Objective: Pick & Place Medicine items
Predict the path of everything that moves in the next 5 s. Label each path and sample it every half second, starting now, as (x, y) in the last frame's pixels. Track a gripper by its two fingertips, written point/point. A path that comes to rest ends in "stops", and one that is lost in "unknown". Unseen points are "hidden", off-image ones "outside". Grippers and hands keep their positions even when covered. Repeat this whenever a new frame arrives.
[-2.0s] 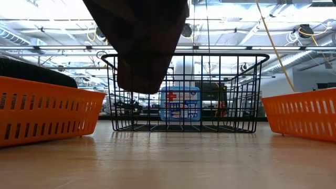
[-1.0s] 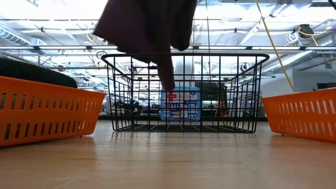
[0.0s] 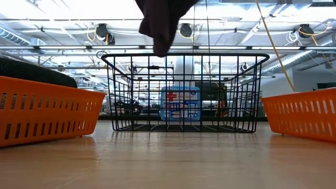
dark purple cloth: (165, 3) (171, 4) (166, 6) (168, 18) (192, 27) (206, 54) (203, 78) (196, 92) (189, 90) (185, 90) (182, 91)
robot's right gripper: outside outside outside outside outside (189, 23)/(188, 24) (183, 58)/(182, 59) (181, 84)/(177, 84) (170, 75)/(161, 67) (163, 66)/(157, 54) (159, 42)/(158, 34)

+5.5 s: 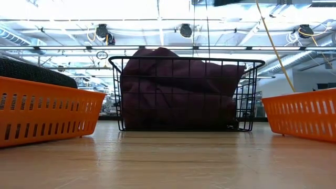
robot's left gripper: outside (88, 10)/(86, 1) (78, 23)/(73, 14) (80, 43)/(76, 36) (82, 50)/(78, 43) stops
robot's right gripper: outside/(213, 4) (258, 4)/(256, 13) (273, 4)/(266, 16) (260, 30)/(255, 40) (258, 45)/(253, 52) (257, 48)/(253, 55) stops

